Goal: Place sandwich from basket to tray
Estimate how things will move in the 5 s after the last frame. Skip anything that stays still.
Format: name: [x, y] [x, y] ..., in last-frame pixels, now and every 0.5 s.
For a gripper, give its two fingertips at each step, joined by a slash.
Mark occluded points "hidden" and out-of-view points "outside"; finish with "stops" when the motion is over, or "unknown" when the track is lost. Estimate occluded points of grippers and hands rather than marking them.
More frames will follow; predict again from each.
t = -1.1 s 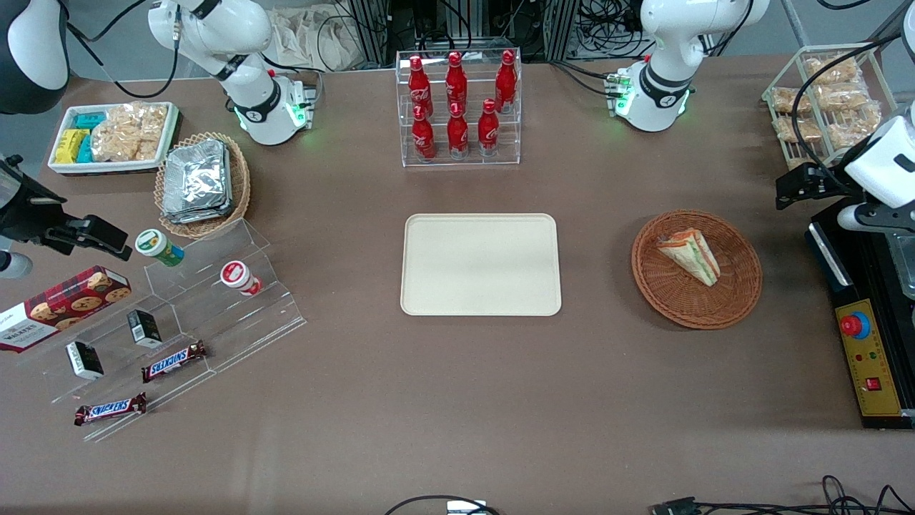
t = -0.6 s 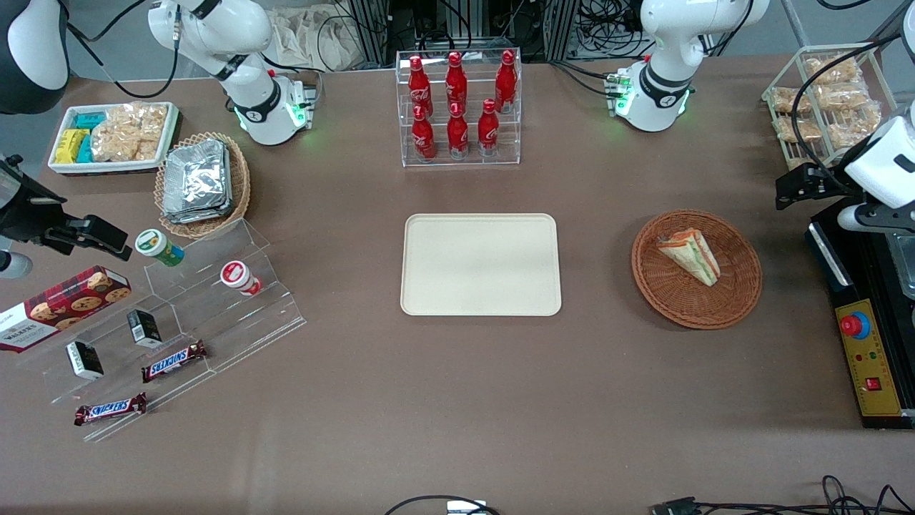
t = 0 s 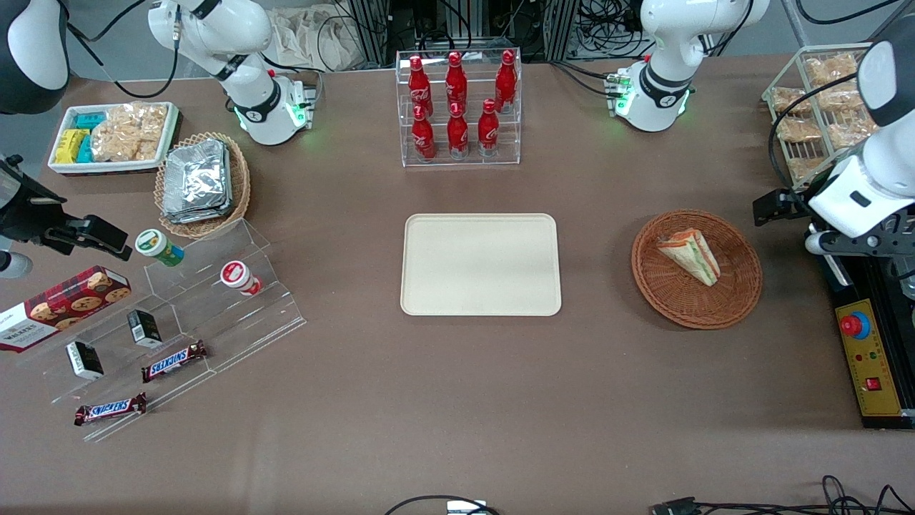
triangular sandwich: [692, 256] [692, 256] [692, 256] [692, 256] [692, 256] [692, 256] [692, 257] [699, 252] [717, 239] [700, 240] [640, 248]
gripper: [758, 221]/[815, 222] [728, 236]/[775, 226] [705, 245]/[743, 230] [692, 249]/[727, 233] [682, 255]/[714, 239] [674, 258]/[705, 243] [676, 257]/[698, 246] [684, 248]/[695, 244] [719, 222]/[733, 221] [700, 218]/[716, 222] [640, 213]/[656, 219]

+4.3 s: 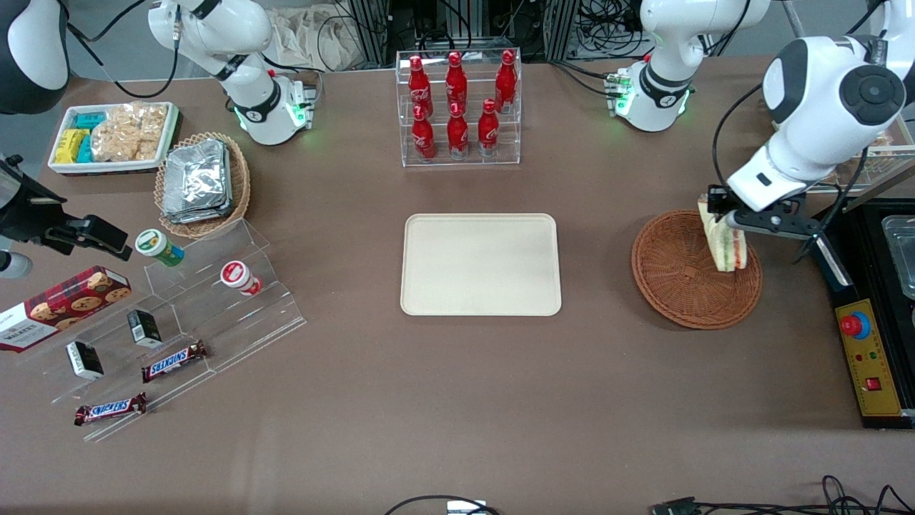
triangular sandwich: [723, 237] [663, 245] [603, 252] [549, 259] [541, 257] [533, 256] stops
gripper: [718, 219]/[733, 221] [663, 215]/[678, 221] [591, 220]/[607, 226] [541, 236]/[555, 241] [524, 240]/[538, 244] [521, 241]/[533, 246] [518, 241]/[536, 248] [511, 242]/[547, 253] [558, 267]/[601, 268] [624, 290]/[671, 282] [654, 298]/[702, 286]

